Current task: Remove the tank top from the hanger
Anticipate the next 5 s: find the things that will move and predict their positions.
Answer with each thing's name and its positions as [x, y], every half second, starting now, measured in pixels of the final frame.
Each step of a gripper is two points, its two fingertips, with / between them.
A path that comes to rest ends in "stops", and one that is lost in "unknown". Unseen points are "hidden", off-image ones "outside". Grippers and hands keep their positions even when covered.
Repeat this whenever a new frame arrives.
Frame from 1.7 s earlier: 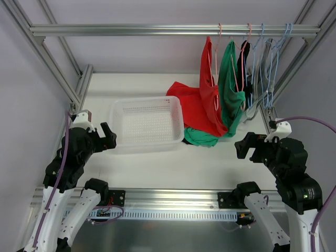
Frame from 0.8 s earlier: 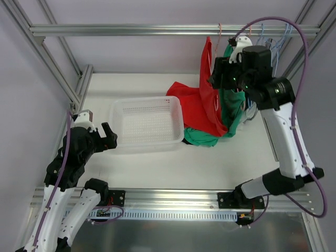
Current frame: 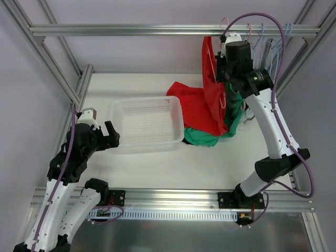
red tank top: [203, 101] [206, 105] [210, 115] [217, 132] [218, 134] [223, 140] [227, 150] [210, 155] [204, 160] stops
pink wire hanger: [218, 64] [230, 86] [242, 110] [253, 136] [253, 137] [272, 142] [304, 133] [266, 105] [230, 93] [219, 71] [215, 63]
robot's left gripper: [99, 137]/[119, 134] [109, 134]/[127, 134] [165, 108]/[179, 120] [209, 94]/[222, 109] [223, 103]/[223, 103] [207, 89]/[207, 89] [215, 105]/[215, 106] [186, 178]/[186, 179] [180, 165]/[190, 178] [174, 163]/[184, 177] [172, 167]/[183, 181]
robot's right gripper: [219, 72]/[219, 72] [227, 85]/[227, 85] [241, 133]/[241, 133] [252, 151]/[252, 151] [253, 153]/[253, 153] [262, 161]/[263, 161] [303, 172]/[303, 172] [247, 109]/[247, 109] [233, 118]/[233, 118] [218, 74]/[218, 73] [215, 76]/[215, 76]

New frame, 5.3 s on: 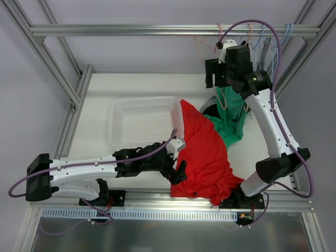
red tank top: [204, 160] [204, 160] [203, 161] [194, 146] [177, 122] [152, 101] [152, 114] [146, 124] [143, 124] [141, 122] [140, 119]
robot's left gripper: [175, 163]/[187, 177] [199, 148]/[215, 160] [198, 167]/[200, 168] [198, 153]/[199, 153] [180, 81]/[180, 81] [147, 58]/[147, 58] [147, 94]/[148, 94] [133, 127]/[133, 127] [121, 114]/[121, 114] [125, 103]/[125, 103] [126, 96]/[127, 96]
robot's right gripper: [207, 81]/[224, 78] [242, 118]/[266, 115] [248, 133]/[273, 130] [247, 133]/[272, 130] [249, 128]/[274, 126] [247, 125]/[272, 123] [244, 125]/[268, 122] [237, 124]/[261, 121] [234, 124]/[257, 120] stops

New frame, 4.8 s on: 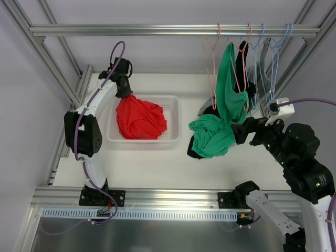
green tank top: [222, 116] [222, 116] [222, 116] [222, 116] [221, 116] [222, 115] [222, 119] [222, 117] [223, 117] [229, 131] [237, 151]
pink wire hanger: [240, 66] [240, 66] [240, 66] [240, 66] [238, 65] [238, 65] [240, 72] [239, 67] [244, 73] [259, 104] [278, 145]
robot's left gripper: [126, 97]/[126, 96] [116, 110]/[134, 106] [119, 120]/[137, 122] [123, 133]/[140, 138] [124, 134]/[140, 139] [127, 135]/[142, 140] [142, 125]/[155, 133] [143, 124]/[155, 133] [146, 126]/[158, 135] [173, 114]/[184, 130] [227, 87]/[238, 108]
robot's right gripper: [232, 124]/[254, 120] [236, 114]/[260, 111] [234, 79]/[255, 76] [237, 75]/[245, 74] [239, 72]/[239, 72] [242, 69]/[242, 69] [243, 72]/[243, 72] [242, 66]/[242, 66] [247, 70]/[247, 70] [263, 105]/[263, 105] [297, 162]/[297, 162]

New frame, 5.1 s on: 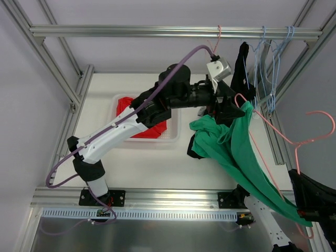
green tank top: [239, 156] [236, 156] [229, 160] [223, 160] [223, 157] [222, 156] [217, 161] [214, 163] stops
pink wire hanger: [284, 156] [273, 155] [258, 156] [248, 159] [262, 140] [268, 115] [259, 88] [258, 93] [241, 78] [230, 66] [225, 66]
robot's left gripper: [237, 94]/[245, 113] [240, 115]/[240, 116] [200, 110]/[200, 111] [185, 121]/[185, 121] [188, 145]/[188, 145] [194, 154]/[195, 154] [194, 187]/[195, 187] [184, 172]/[187, 176] [181, 163]/[190, 179] [181, 164]/[190, 180] [192, 153]/[207, 165]
robot's right gripper: [294, 169]/[294, 169] [282, 160]/[282, 160] [267, 164]/[267, 164] [267, 170]/[267, 170] [276, 154]/[276, 154] [283, 139]/[283, 138] [264, 89]/[264, 89] [271, 109]/[272, 109] [245, 82]/[245, 82] [233, 64]/[233, 64] [221, 81]/[243, 79]

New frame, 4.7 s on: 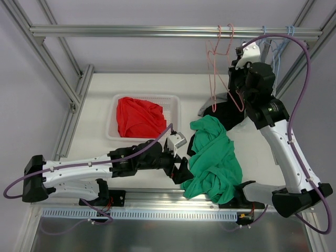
green tank top: [214, 163] [214, 163] [214, 162] [202, 156] [174, 116] [156, 94] [154, 106] [145, 118] stops
robot's left gripper: [183, 161]/[194, 176] [203, 155]/[218, 167] [216, 169]/[216, 170] [205, 149]/[206, 150] [162, 93]/[163, 93] [149, 56]/[150, 56] [139, 82]/[139, 82] [143, 119]/[143, 119] [135, 117]/[147, 114] [121, 121]/[137, 118] [123, 130]/[139, 131]
robot's right gripper: [230, 71]/[231, 71] [237, 92]/[262, 91] [261, 124]/[287, 123] [262, 130]/[288, 129] [261, 129]/[287, 128] [260, 127]/[286, 126] [253, 125]/[277, 123] [245, 122]/[269, 119] [243, 95]/[268, 93] [250, 67]/[265, 67] [252, 69]/[252, 69]

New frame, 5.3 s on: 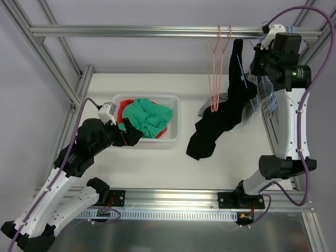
black tank top: [224, 111] [225, 114] [228, 138] [233, 153] [229, 153] [220, 156] [214, 171] [208, 178] stops
blue wire hanger: [250, 65] [250, 80] [261, 131] [268, 147] [263, 154] [255, 153] [268, 124] [275, 118] [251, 91] [246, 64] [237, 66]
robot's left gripper: [126, 132]/[142, 133] [136, 131]/[150, 137] [185, 109]/[196, 127] [231, 102]/[241, 118] [223, 104]/[224, 104] [184, 98]/[185, 99] [208, 181]/[208, 182] [198, 166]/[204, 173] [176, 144]/[189, 161] [170, 151]/[183, 167] [173, 154]/[185, 170]
robot's right gripper: [252, 66]/[252, 66] [253, 80]/[253, 80] [261, 134]/[261, 134] [269, 157]/[269, 157] [264, 157]/[264, 157] [267, 175]/[267, 175] [259, 111]/[259, 111] [281, 128]/[281, 128] [255, 87]/[255, 87] [246, 63]/[246, 63] [238, 69]/[238, 69]

